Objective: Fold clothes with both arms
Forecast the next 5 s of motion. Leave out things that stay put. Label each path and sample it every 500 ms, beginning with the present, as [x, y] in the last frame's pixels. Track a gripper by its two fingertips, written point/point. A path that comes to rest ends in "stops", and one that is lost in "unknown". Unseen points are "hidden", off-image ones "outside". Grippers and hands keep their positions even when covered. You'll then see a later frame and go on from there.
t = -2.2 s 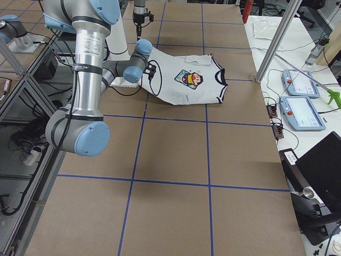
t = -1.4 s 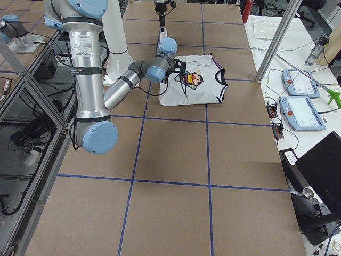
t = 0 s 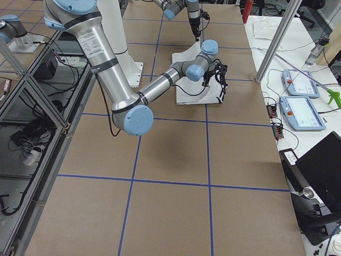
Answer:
robot's left gripper: [198, 41]/[198, 41] [202, 43]/[202, 43] [208, 46]/[208, 46] [212, 46]/[212, 47] [212, 47]/[213, 47] [212, 47]/[213, 47] [211, 46]/[213, 48] [209, 42]/[215, 46] stops
robot's right gripper: [207, 86]/[207, 86] [209, 88]/[209, 88] [210, 85]/[210, 86] [213, 87]/[213, 87] [215, 88]/[215, 88] [216, 85]/[216, 86] [217, 83]/[215, 89] [212, 79]/[209, 91] [196, 86]/[193, 97] [188, 91]/[185, 101] [183, 93]/[180, 102]

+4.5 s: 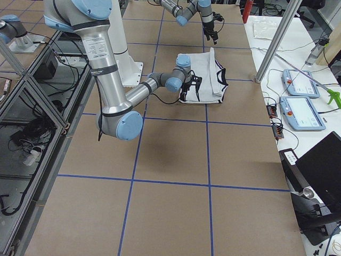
white printed T-shirt: [201, 78] [201, 78] [201, 78] [201, 78] [197, 81] [191, 85] [179, 89] [167, 93] stops
robot's left gripper: [209, 40]/[215, 44] [209, 40]/[215, 44] [209, 40]/[215, 44] [209, 40]/[215, 44] [209, 40]/[215, 44] [208, 41]/[215, 44] [208, 41]/[214, 45] [208, 41]/[214, 45] [203, 45]/[208, 48] [180, 53]/[186, 57] [167, 63]/[172, 66]
robot's right gripper: [188, 91]/[185, 101] [183, 93]/[180, 102] [181, 96]/[179, 103] [180, 99]/[180, 99] [179, 96]/[179, 97] [170, 97]/[170, 97] [141, 95]/[141, 95] [128, 90]/[127, 92] [148, 73]/[146, 85] [167, 67]/[164, 80] [170, 67]/[167, 80]

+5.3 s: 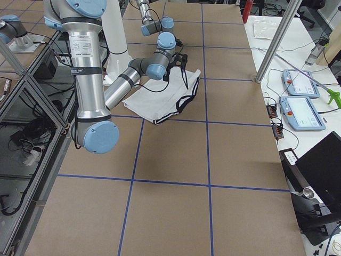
white printed T-shirt: [165, 93] [165, 93] [165, 93] [168, 89] [173, 84] [186, 79] [197, 76] stops
robot's left gripper: [167, 63]/[172, 67] [167, 64]/[171, 67] [169, 66]/[169, 66] [172, 63]/[172, 63] [191, 57]/[192, 57] [215, 58]/[215, 58] [227, 59]/[227, 59] [231, 51]/[234, 53] [227, 34]/[230, 37] [221, 27]/[224, 31] [219, 28]/[222, 31]
robot's right gripper: [170, 66]/[167, 80] [170, 66]/[167, 80] [170, 67]/[167, 80] [171, 67]/[168, 80] [172, 67]/[169, 80] [173, 67]/[170, 80] [175, 68]/[172, 81] [178, 69]/[175, 82] [181, 69]/[178, 81] [176, 66]/[175, 76] [168, 69]/[169, 77]

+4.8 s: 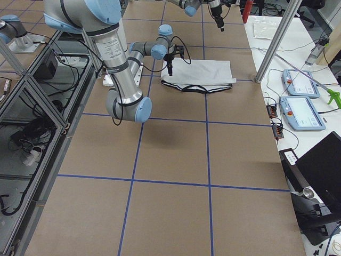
robot's right gripper: [171, 67]/[172, 76] [166, 71]/[168, 78] [165, 74]/[168, 79] [166, 77]/[167, 78] [166, 79]/[166, 80] [162, 85]/[162, 86] [162, 82]/[163, 86] [173, 75]/[176, 83] [181, 77]/[186, 84] [182, 81]/[187, 87] [182, 84]/[187, 90]

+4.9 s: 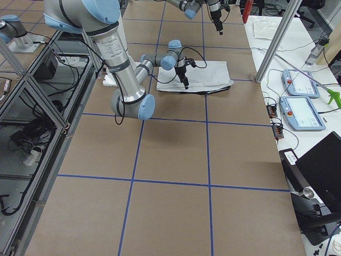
robot's left gripper: [218, 31]/[221, 35] [218, 31]/[221, 35] [218, 31]/[221, 35] [218, 31]/[221, 35] [217, 33]/[220, 36] [217, 33]/[220, 37] [217, 33]/[220, 37] [218, 34]/[220, 38] [218, 34]/[221, 38] [218, 34]/[221, 38] [212, 36]/[214, 39]
robot's right gripper: [182, 83]/[187, 90] [182, 85]/[186, 91] [182, 85]/[186, 91] [184, 86]/[188, 92] [185, 90]/[190, 96] [189, 84]/[194, 91] [199, 78]/[204, 84] [204, 82]/[210, 88] [206, 90]/[211, 96] [208, 94]/[213, 101] [207, 86]/[212, 94]

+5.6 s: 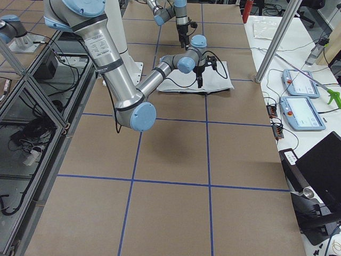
robot's left gripper: [182, 49]/[186, 51] [165, 57]/[170, 60] [160, 58]/[165, 61] [160, 59]/[164, 62] [160, 60]/[164, 62] [161, 61]/[163, 62] stops
robot's right gripper: [197, 77]/[199, 87] [191, 72]/[192, 83] [190, 72]/[191, 83] [190, 72]/[191, 83] [190, 73]/[191, 84] [190, 74]/[191, 85] [190, 74]/[190, 85] [184, 73]/[183, 83] [172, 73]/[168, 82] [162, 77]/[155, 84] [159, 79]/[152, 87]

